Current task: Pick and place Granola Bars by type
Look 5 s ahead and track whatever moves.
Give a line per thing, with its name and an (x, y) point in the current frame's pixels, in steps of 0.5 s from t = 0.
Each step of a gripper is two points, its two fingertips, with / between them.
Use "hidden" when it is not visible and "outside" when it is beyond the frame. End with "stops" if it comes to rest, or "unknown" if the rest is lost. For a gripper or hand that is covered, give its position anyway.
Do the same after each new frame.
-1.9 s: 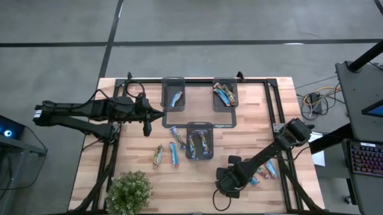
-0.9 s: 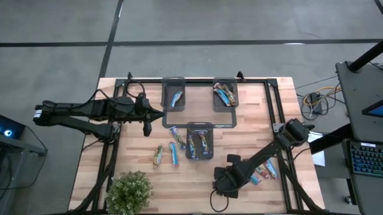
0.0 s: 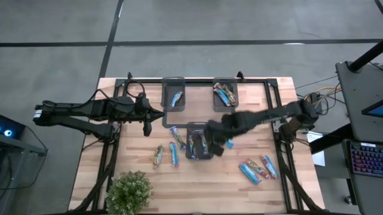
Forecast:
granola bar in blue and brown wrapper: (224, 141) (224, 125) (223, 108) (222, 92) (218, 93) stops
robot's left gripper: (164, 114)/(164, 114) (164, 114)/(164, 114) (164, 114)/(164, 114) (164, 114)/(164, 114) (164, 114)/(164, 114) (164, 114)/(164, 114) (164, 113)/(165, 116) (164, 112)/(165, 117) (166, 112)/(168, 118) (173, 131)/(171, 138) (176, 144)/(172, 151)
robot's right gripper: (216, 138)/(216, 136) (223, 98)/(224, 96) (222, 80)/(224, 79) (220, 85)/(221, 85) (221, 90)/(224, 89) (220, 89)/(225, 86) (221, 89)/(225, 85) (230, 108)/(232, 102) (235, 111)/(237, 106) (236, 114)/(238, 108) (236, 115)/(238, 109)

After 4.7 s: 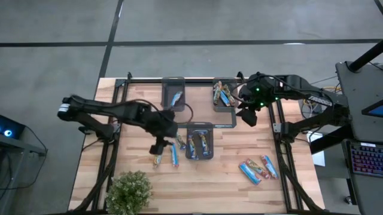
robot's left gripper: (175, 138)/(172, 145) (175, 146)/(171, 152) (176, 149)/(170, 153) (176, 150)/(170, 154) (174, 150)/(169, 154) (176, 151)/(170, 154) (174, 151)/(169, 154) (174, 152)/(172, 153) (170, 148)/(168, 149) (170, 136)/(168, 138) (174, 107)/(173, 110)

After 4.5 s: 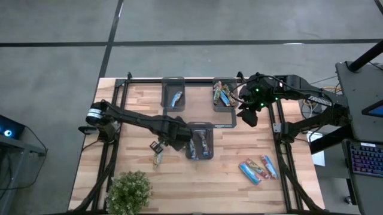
granola bar in blue wrapper: hidden hidden (175, 78) (173, 79) (173, 89) (174, 97) stops
robot's left gripper: (170, 136)/(168, 138) (174, 107)/(173, 110) (176, 84)/(177, 86) (171, 78)/(173, 79) (172, 89)/(174, 89) (172, 99)/(174, 99) (171, 100)/(176, 99) (180, 89)/(182, 90) (179, 89)/(179, 89) (176, 93)/(176, 93) (172, 105)/(172, 105)

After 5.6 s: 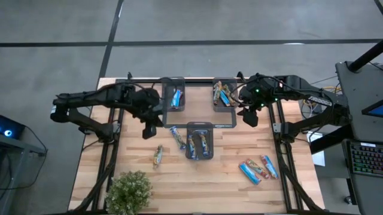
robot's left gripper: (162, 126)/(162, 126) (157, 133)/(157, 133) (148, 125)/(148, 125) (145, 124)/(145, 124) (145, 125)/(145, 125) (145, 124)/(145, 124) (145, 124)/(145, 124) (147, 125)/(147, 125) (149, 124)/(149, 124) stops
robot's right gripper: (238, 114)/(239, 108) (239, 118)/(240, 112) (240, 122)/(241, 116) (247, 123)/(248, 117) (256, 138)/(256, 132) (259, 158)/(260, 152) (255, 169)/(258, 162) (253, 176)/(257, 170) (251, 178)/(255, 173) stops

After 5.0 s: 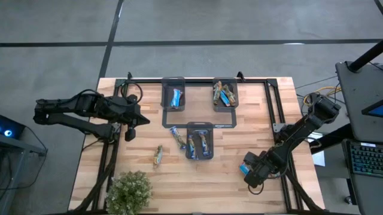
granola bar in blue wrapper: (250, 174) (248, 175) (248, 176) (248, 176) (248, 176) (247, 177) (247, 177) (247, 177) (247, 177) (234, 167) (220, 147)
robot's right gripper: (250, 176)/(254, 171) (249, 178)/(252, 173) (247, 181)/(251, 175) (244, 180)/(250, 173) (245, 178)/(250, 173) (243, 180)/(249, 175) (244, 179)/(249, 175) (246, 179)/(248, 177) (244, 178)/(245, 177) (231, 168)/(232, 168) (217, 147)/(218, 146)

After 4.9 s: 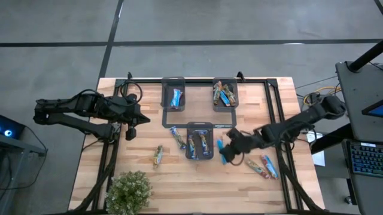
granola bar in blue wrapper: (222, 152) (213, 128) (195, 104) (185, 93) (180, 89) (176, 87) (175, 91) stops
robot's right gripper: (220, 152)/(221, 151) (211, 128)/(212, 127) (194, 104)/(195, 103) (179, 90)/(180, 89) (174, 89)/(175, 89) (174, 86)/(175, 86) (173, 86)/(177, 87) (173, 86)/(177, 87) (172, 91)/(174, 90) (182, 94)/(182, 94) (203, 103)/(203, 103)

